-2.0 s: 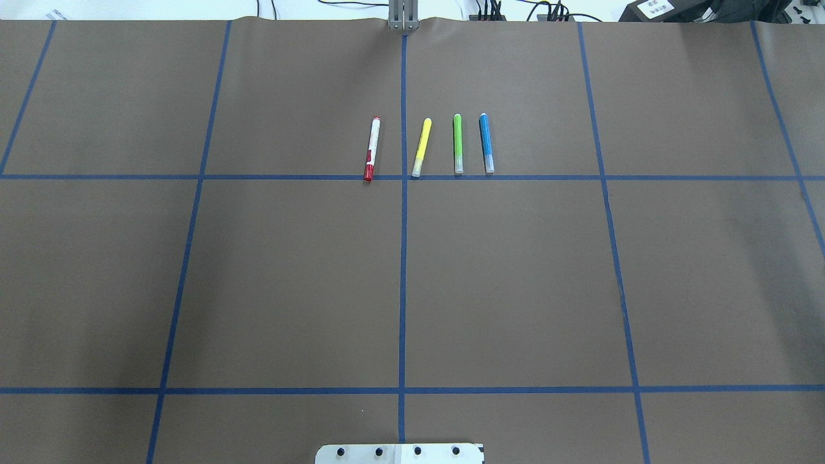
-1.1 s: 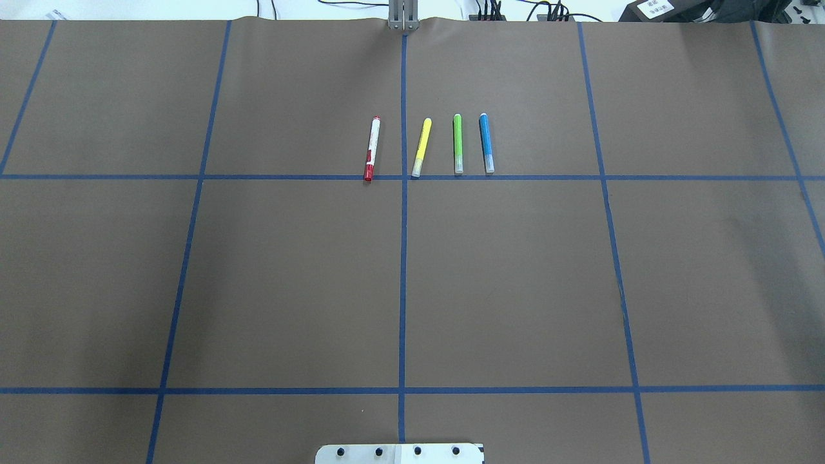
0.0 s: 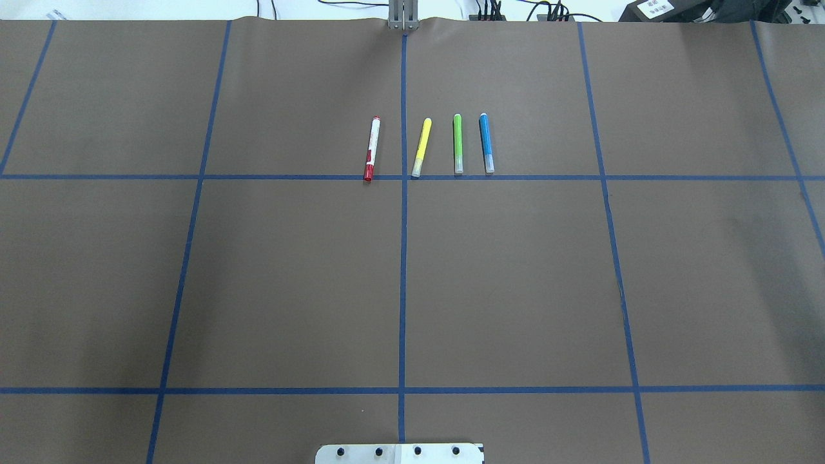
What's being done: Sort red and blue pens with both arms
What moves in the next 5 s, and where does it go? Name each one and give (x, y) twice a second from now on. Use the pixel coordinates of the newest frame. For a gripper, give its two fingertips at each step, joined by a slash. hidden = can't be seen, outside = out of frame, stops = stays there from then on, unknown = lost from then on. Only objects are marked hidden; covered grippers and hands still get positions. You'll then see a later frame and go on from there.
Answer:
robot's left gripper: outside outside outside outside outside (19, 144)/(69, 150) (175, 145)/(224, 153) (278, 144)/(323, 148) (326, 157)/(365, 160) (349, 166)/(380, 168) (357, 161)/(385, 164)

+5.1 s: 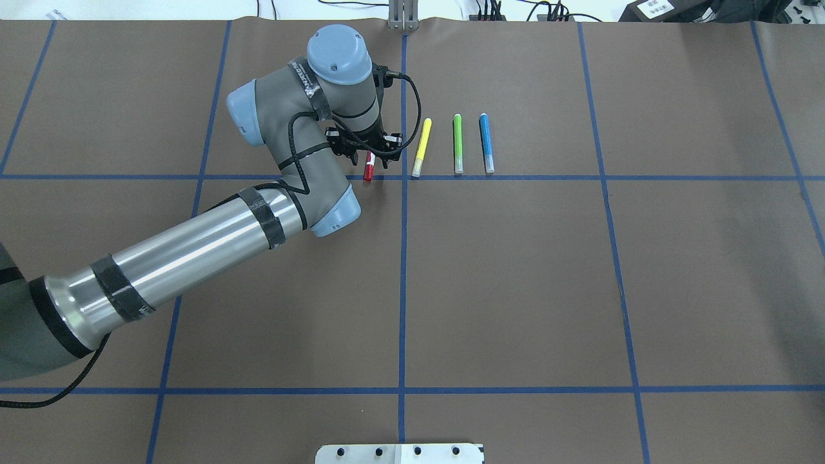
red and white pen: (373, 150) (373, 150) (373, 150) (372, 150) (370, 148) (350, 139) (302, 122) (222, 97) (110, 90) (8, 84) hidden
robot's left gripper: (359, 162)/(386, 165) (362, 166)/(386, 169) (361, 167)/(383, 170) (362, 169)/(379, 171) (367, 169)/(374, 170) (356, 163)/(364, 163) (302, 145)/(310, 145) (224, 122)/(233, 121) (107, 107)/(116, 107) outside/(8, 111) outside
robot's right gripper: outside outside outside outside outside outside outside outside outside (823, 204)/outside (816, 204)/outside

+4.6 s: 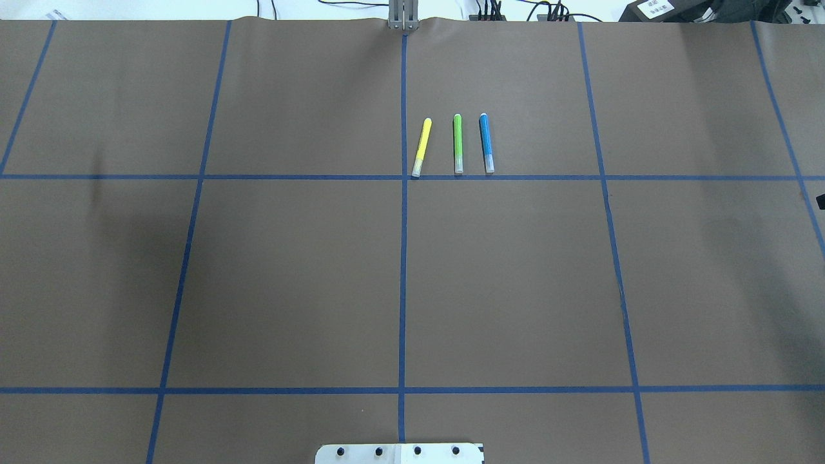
robot's right gripper: (821, 204)/outside (816, 203)/outside (815, 202)/outside (814, 201)/outside (803, 200)/outside (793, 201)/outside (791, 201)/outside (789, 204)/outside (787, 203)/outside stops

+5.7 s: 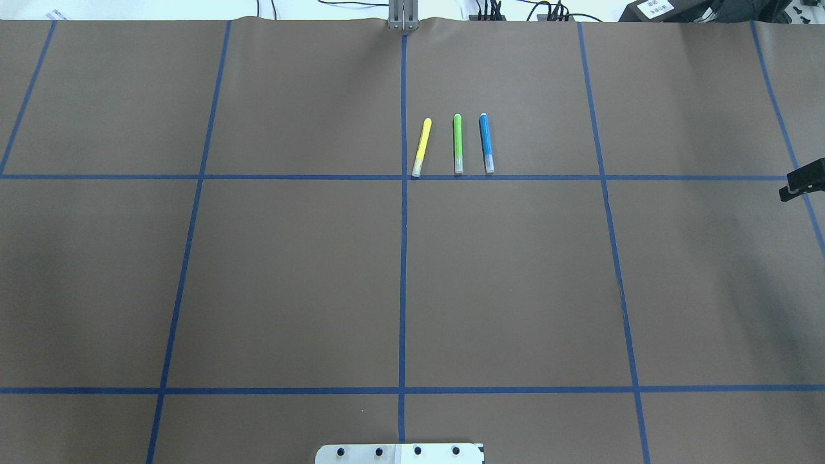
robot's right gripper: (783, 197)/outside (783, 197)/outside (783, 196)/outside (779, 195)/outside (768, 199)/(818, 205) (753, 190)/(802, 194) (712, 160)/(760, 162) (617, 145)/(663, 149) (529, 150)/(574, 155) (487, 152)/(530, 158) (474, 159)/(511, 165)

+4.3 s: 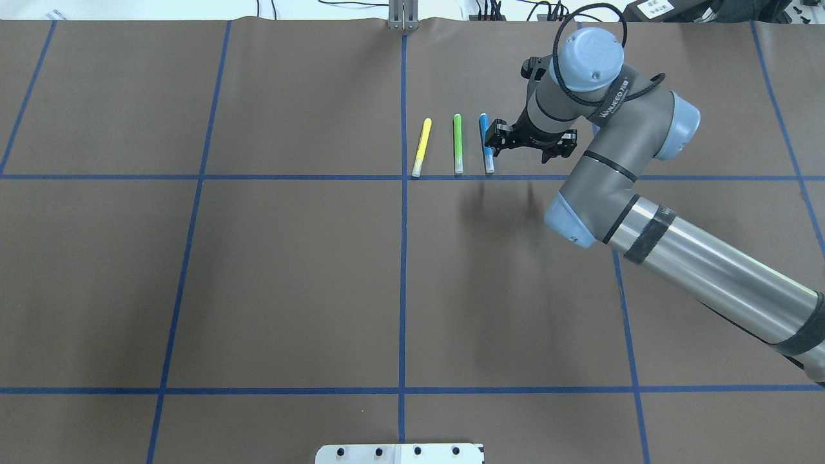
blue pen: (486, 143) (486, 143) (486, 143) (499, 138) (555, 125) (662, 119) hidden hidden hidden hidden hidden
robot's right gripper: (498, 153)/(541, 159) (476, 155)/(515, 161) (476, 164)/(504, 168) (487, 164)/(496, 166) (539, 147)/(547, 149) (647, 135)/(655, 136) (774, 159)/(783, 159) outside outside outside outside

